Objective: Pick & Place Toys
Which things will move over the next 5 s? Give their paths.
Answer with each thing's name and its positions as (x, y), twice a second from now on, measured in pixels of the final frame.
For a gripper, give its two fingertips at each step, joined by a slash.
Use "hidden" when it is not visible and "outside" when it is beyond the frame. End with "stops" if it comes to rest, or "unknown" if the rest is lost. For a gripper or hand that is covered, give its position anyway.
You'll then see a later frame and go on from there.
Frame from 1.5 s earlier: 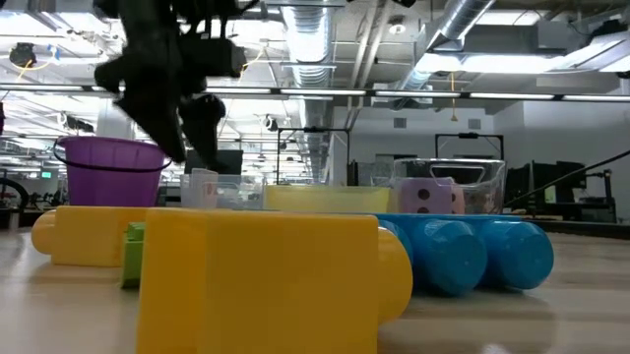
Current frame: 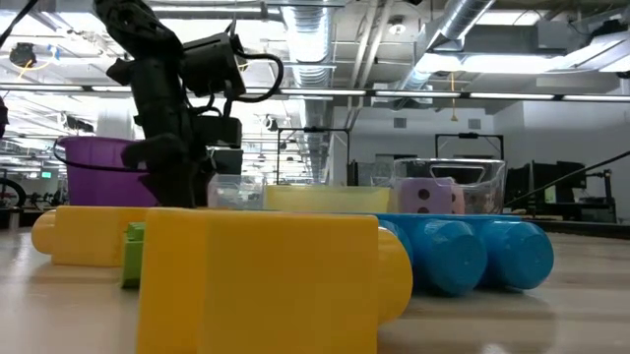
yellow toy block: hidden (232, 145) (328, 62) (322, 138) (317, 188) (312, 198) (312, 198) (312, 198) hidden hidden hidden
robot's left gripper: (204, 227)/(194, 230) (237, 156)/(233, 145) (324, 83)/(336, 69) (325, 158)/(342, 155) (304, 199)/(323, 198) (297, 202)/(317, 202) (295, 201)/(317, 202) (294, 191)/(318, 192) (304, 92)/(310, 73) (203, 72)/(214, 50) (165, 159)/(207, 157)

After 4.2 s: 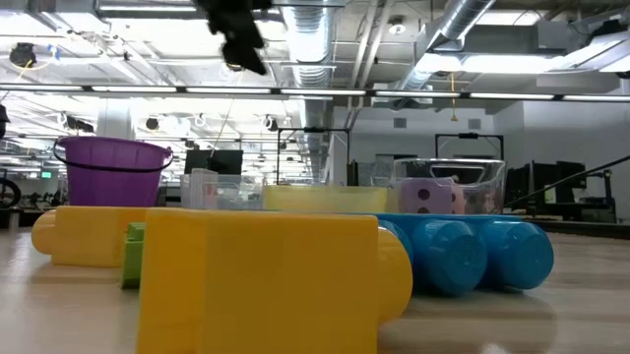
robot's left gripper: (263, 73)/(261, 47) (164, 103)/(196, 97) (152, 184)/(195, 186) (152, 191)/(195, 191) (152, 191)/(195, 191) (156, 199)/(200, 199) (158, 216)/(201, 214) (154, 224)/(197, 223) (157, 224)/(197, 223) stops

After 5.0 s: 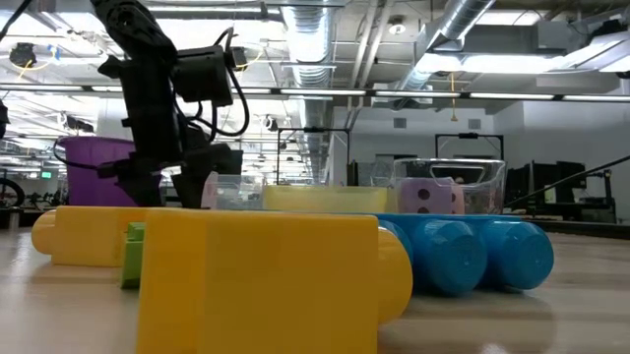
blue toy block: hidden hidden (250, 95) (302, 40) (340, 76) (325, 161) (308, 185) (301, 187) stops
robot's left gripper: (161, 226)/(192, 224) (172, 215)/(202, 201) (256, 100)/(272, 59) (306, 58)/(315, 19) (337, 92)/(355, 67) (309, 173)/(333, 167) (292, 188)/(320, 183) (283, 192)/(313, 186) (285, 193)/(316, 185) stops

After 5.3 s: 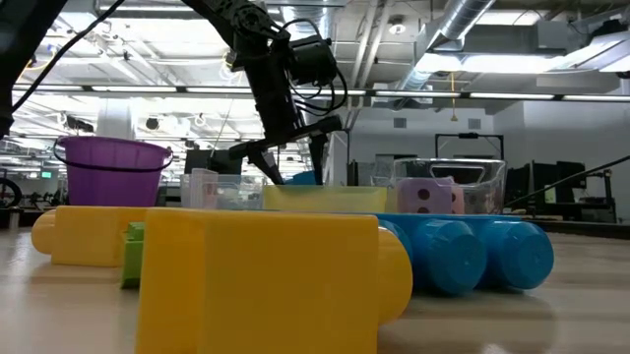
robot's left gripper: (287, 193)/(320, 183) (286, 188)/(322, 178) (294, 170)/(329, 157) (320, 81)/(335, 60) (278, 46)/(278, 13) outside outside outside (366, 116)/(428, 46) (354, 174)/(399, 145) (342, 198)/(381, 157)

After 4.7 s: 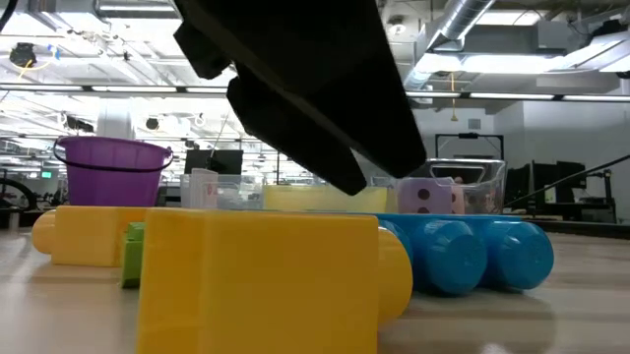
long blue toy block: (429, 254) (426, 253) (423, 252) (419, 252) (366, 225) (324, 204) (326, 207) (330, 194) (337, 164) (342, 137) (347, 111)
robot's left gripper: (358, 180)/(407, 143) (347, 195)/(391, 154) (343, 195)/(394, 157) (337, 199)/(391, 165) (335, 232)/(390, 221) (303, 257)/(341, 269) (301, 252)/(358, 257) (306, 244)/(353, 238) (362, 130)/(387, 112) (380, 82)/(397, 68) (355, 111)/(368, 102)

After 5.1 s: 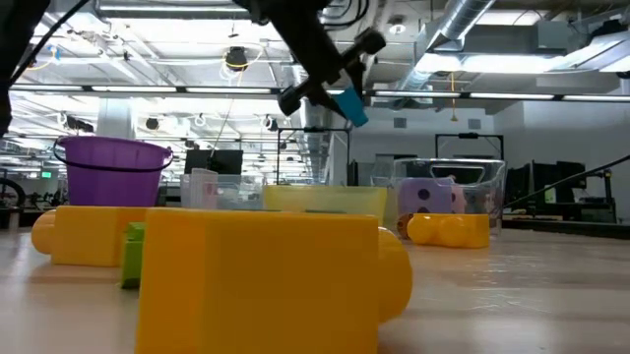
long blue toy block: (348, 105) (348, 150) (345, 165) (356, 174) (344, 175) (348, 181) (353, 186) (356, 191) hidden hidden hidden
robot's left gripper: (348, 116)/(360, 107) (349, 163)/(359, 154) (342, 177)/(353, 170) (355, 182)/(366, 175) (343, 187)/(355, 182) (350, 197)/(361, 191) (350, 199)/(361, 193) (353, 197)/(369, 187) (355, 197)/(370, 187) (353, 188)/(371, 177) (339, 166)/(355, 159)

